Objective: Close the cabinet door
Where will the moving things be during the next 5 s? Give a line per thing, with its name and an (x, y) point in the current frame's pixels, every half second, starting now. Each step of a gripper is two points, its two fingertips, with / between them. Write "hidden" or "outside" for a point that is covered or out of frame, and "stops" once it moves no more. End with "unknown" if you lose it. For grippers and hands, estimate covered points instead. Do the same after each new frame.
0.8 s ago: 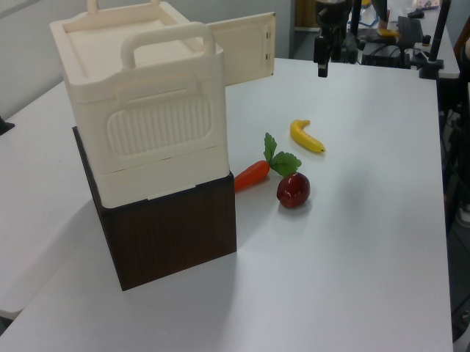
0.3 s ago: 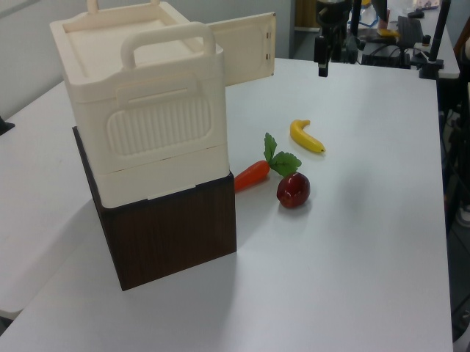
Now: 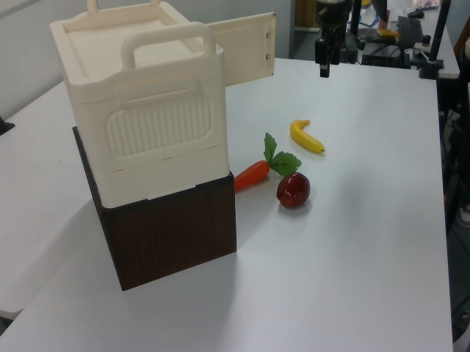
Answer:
cream cabinet door: (239, 51) (239, 51) (239, 51) (239, 51) (239, 51) (239, 51) (242, 55) (219, 84) hidden hidden hidden
gripper: (335, 67)/(325, 79) (330, 75)/(330, 76) (323, 58)/(323, 58) (294, 5)/(294, 5) (263, 1)/(263, 1) (251, 11)/(251, 11) (239, 24)/(239, 24) (221, 53)/(221, 53) (221, 58)/(220, 58) (238, 71)/(238, 71) (273, 79)/(272, 79)

